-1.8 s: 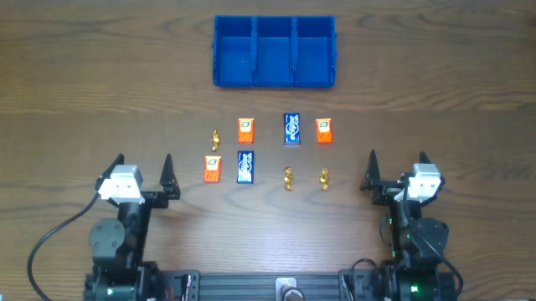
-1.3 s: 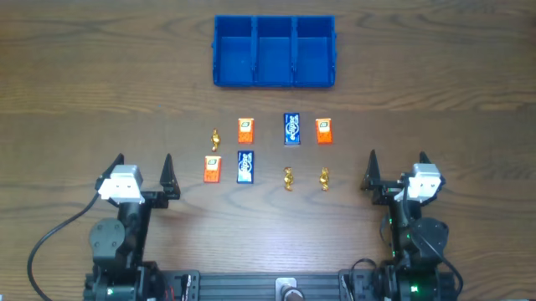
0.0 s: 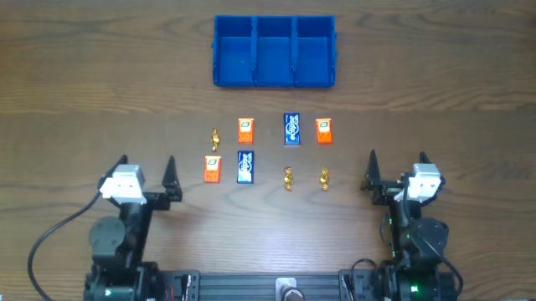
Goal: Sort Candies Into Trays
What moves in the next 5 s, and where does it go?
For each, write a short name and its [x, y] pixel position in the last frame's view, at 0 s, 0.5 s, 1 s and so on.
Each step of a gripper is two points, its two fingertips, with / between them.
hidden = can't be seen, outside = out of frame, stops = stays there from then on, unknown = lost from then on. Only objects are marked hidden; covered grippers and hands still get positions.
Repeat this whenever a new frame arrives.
orange Tic Tac box: [213, 169] [213, 169] [213, 169] [213, 169] [212, 169] [222, 112] [233, 40] [230, 57] [229, 64] stops
robot's left gripper: [132, 149]/[177, 155] [182, 129]/[224, 136] [204, 162]/[241, 163] [201, 162]/[236, 162] [208, 163]/[229, 163] [215, 147]/[228, 147] [237, 24]/[251, 23] [224, 36]/[242, 36] [237, 50]/[275, 51] [237, 134]/[268, 134] [241, 133]/[263, 133]

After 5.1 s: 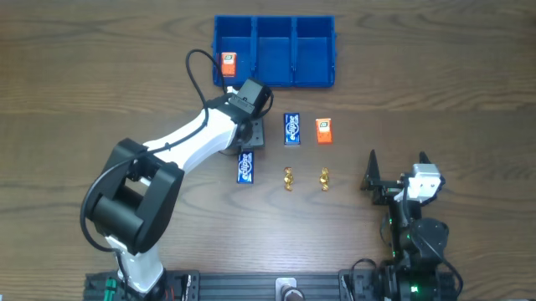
robot's left gripper: [242, 133]/[263, 132] [246, 133]/[258, 133] [225, 14]/[240, 14] [229, 46]/[246, 47] [260, 29]/[303, 33] [311, 123]/[350, 126] [318, 135]/[351, 138] [327, 136]/[340, 137] [322, 119]/[335, 120] [229, 22]/[244, 21] [235, 48]/[248, 49]

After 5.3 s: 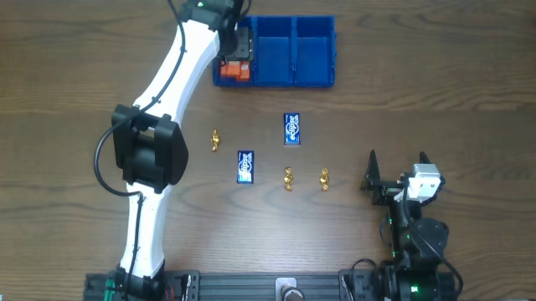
robot's left gripper: [223, 45]/[252, 46] outside [94, 99]/[150, 99] [120, 148]/[166, 148] [125, 150]/[169, 151] stops
robot's right gripper: [374, 151]/[419, 151] [374, 151]/[419, 151] [374, 151]/[419, 151] [374, 151]/[419, 151] [374, 151]/[419, 151] [374, 151]/[419, 151] [357, 127]/[399, 121] [252, 111]/[292, 105] [222, 163]/[261, 160] [232, 167]/[265, 168] [236, 165]/[259, 166]

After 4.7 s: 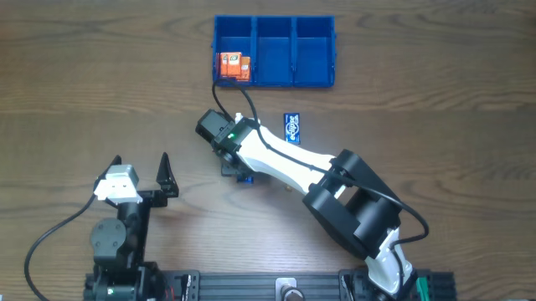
blue Eclipse gum pack: [245, 166] [245, 166] [245, 159] hidden hidden hidden hidden [273, 64] stops
robot's right gripper: [236, 166]/[261, 167] [237, 167]/[257, 167] [243, 160]/[254, 159] [265, 28]/[278, 29] [269, 36]/[281, 36] [265, 43]/[284, 43] [264, 62]/[297, 61] [287, 135]/[317, 137] [281, 128]/[310, 130] [286, 133]/[301, 134] [281, 116]/[293, 116]

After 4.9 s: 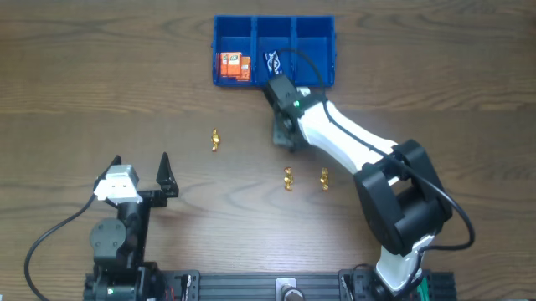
robot's right gripper: [288, 135]/[299, 135] [260, 30]/[274, 30] [269, 44]/[281, 44] [253, 48]/[286, 48] [195, 128]/[228, 121] [206, 137]/[232, 136] [211, 138]/[225, 137] [213, 139]/[223, 138] [225, 133]/[231, 132] [317, 34]/[323, 35] [313, 44]/[318, 44]

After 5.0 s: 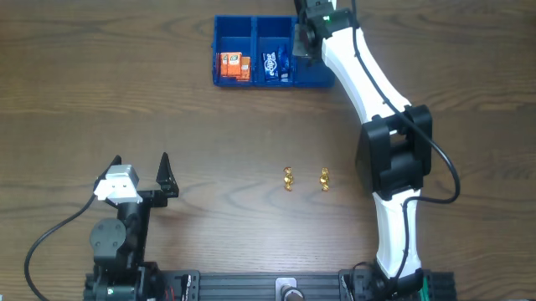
gold-wrapped candy: [288, 178] [288, 178] [288, 178] hidden hidden hidden hidden hidden hidden [304, 52] [304, 52]
robot's right gripper: [313, 44]/[318, 44] [299, 40]/[324, 41] [273, 148]/[300, 147] [277, 175]/[302, 176] [276, 177]/[295, 178] [284, 177]/[289, 177] [290, 114]/[296, 114] [309, 42]/[315, 42] [307, 41]/[325, 42] [322, 53]/[354, 55] [314, 171]/[342, 172]

